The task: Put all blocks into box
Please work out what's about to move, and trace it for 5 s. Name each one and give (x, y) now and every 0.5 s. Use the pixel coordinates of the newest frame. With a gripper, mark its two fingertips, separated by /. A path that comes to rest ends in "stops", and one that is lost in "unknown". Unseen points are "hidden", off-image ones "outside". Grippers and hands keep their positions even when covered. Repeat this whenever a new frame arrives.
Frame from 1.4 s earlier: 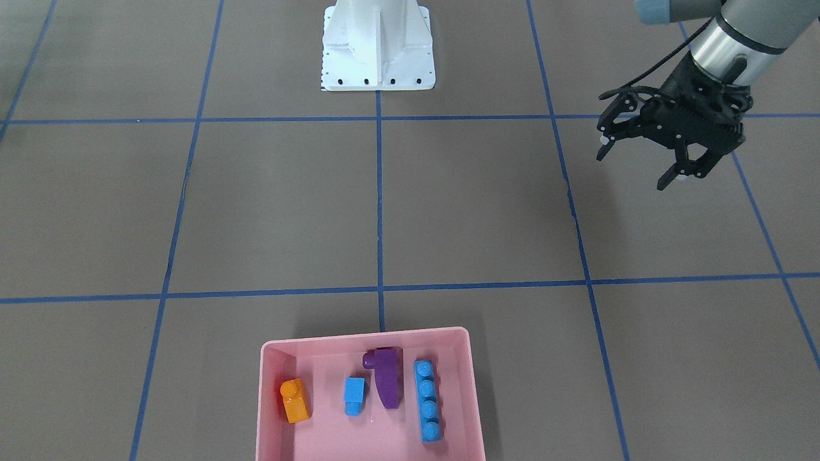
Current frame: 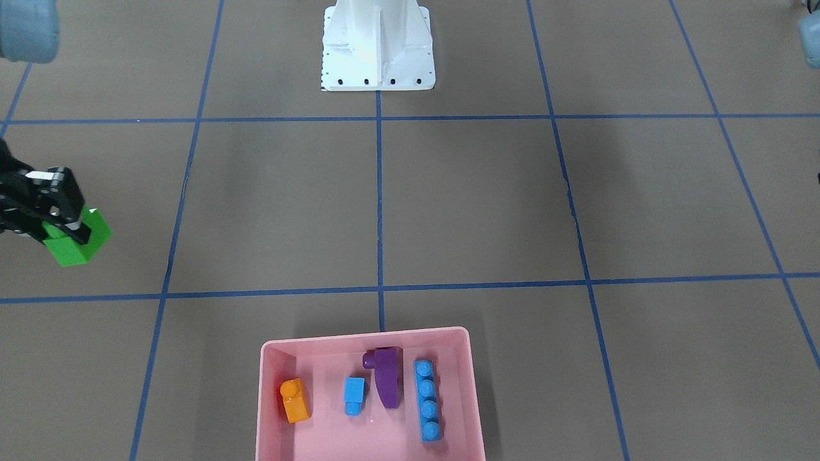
green block: (77, 237) (178, 312) (280, 387) (312, 410) stops
robot's right gripper: (87, 239)/(61, 244) (270, 293)/(244, 293) (322, 371)/(298, 371) (319, 414)/(296, 415) (344, 408)/(289, 410) (327, 384)/(260, 389) (222, 356)/(150, 367) (35, 310)/outside outside outside outside

